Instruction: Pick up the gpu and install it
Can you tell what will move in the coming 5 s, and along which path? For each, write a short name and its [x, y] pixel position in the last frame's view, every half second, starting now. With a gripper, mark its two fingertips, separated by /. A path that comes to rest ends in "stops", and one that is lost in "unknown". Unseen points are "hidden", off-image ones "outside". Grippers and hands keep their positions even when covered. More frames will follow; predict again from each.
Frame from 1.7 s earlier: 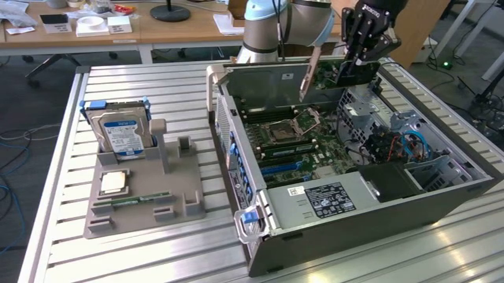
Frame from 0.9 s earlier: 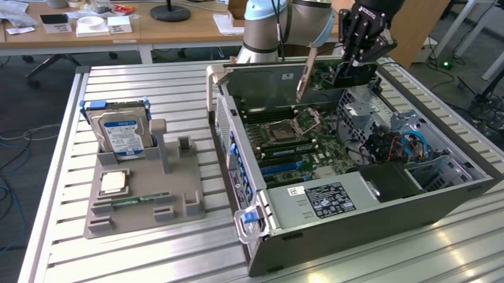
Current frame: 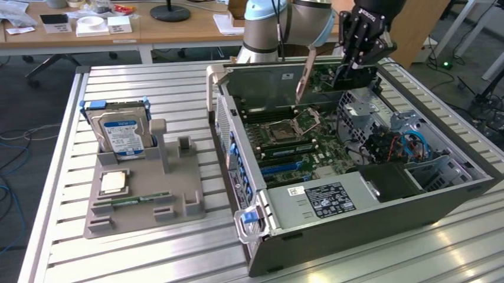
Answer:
graphics card with metal bracket: [339, 77] [339, 79] [338, 81] [337, 83] [336, 85] [335, 87] [334, 89] [333, 91] [332, 93] [331, 96] [330, 98]
gripper: [343, 71]/[348, 76] [344, 72]/[348, 77] [343, 74]/[347, 79] [340, 78]/[344, 83] [338, 82]/[342, 87] [338, 83]/[342, 88] [338, 83]/[342, 88] [338, 84]/[342, 89] [339, 86]/[343, 91] [337, 89]/[342, 94] [334, 93]/[338, 98]

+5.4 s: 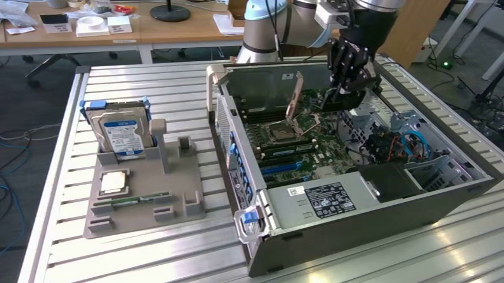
graphics card with metal bracket: [329, 100] [327, 103] [325, 106] [323, 108] [323, 110] [323, 112] [323, 115] [322, 116] [321, 117] stops
gripper: [333, 95]/[336, 100] [331, 98]/[335, 103] [329, 101]/[332, 106] [327, 103]/[330, 109] [326, 105]/[330, 111] [327, 108]/[331, 114] [326, 111]/[329, 117] [325, 112]/[328, 118] [325, 112]/[328, 118] [325, 113]/[328, 119] [323, 117]/[326, 122]

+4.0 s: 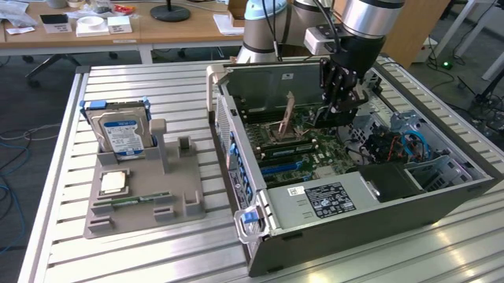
graphics card with metal bracket: [321, 117] [321, 118] [320, 121] [319, 123] [317, 124] [315, 125] [314, 126] [313, 127] stops
gripper: [325, 112]/[328, 118] [325, 113]/[328, 119] [323, 117]/[326, 122] [322, 118]/[325, 124] [321, 119]/[324, 124] [319, 119]/[322, 125] [318, 122]/[321, 127] [316, 124]/[319, 129] stops

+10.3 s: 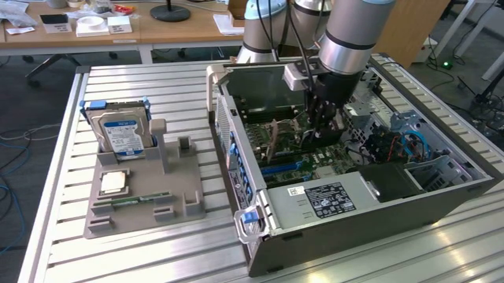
graphics card with metal bracket: [306, 140] [304, 141] [301, 141] [299, 142] [296, 143] stops
gripper: [311, 135]/[314, 141] [309, 136]/[312, 142] [305, 137]/[308, 143] [303, 138]/[306, 143] [300, 138]/[303, 144] stops

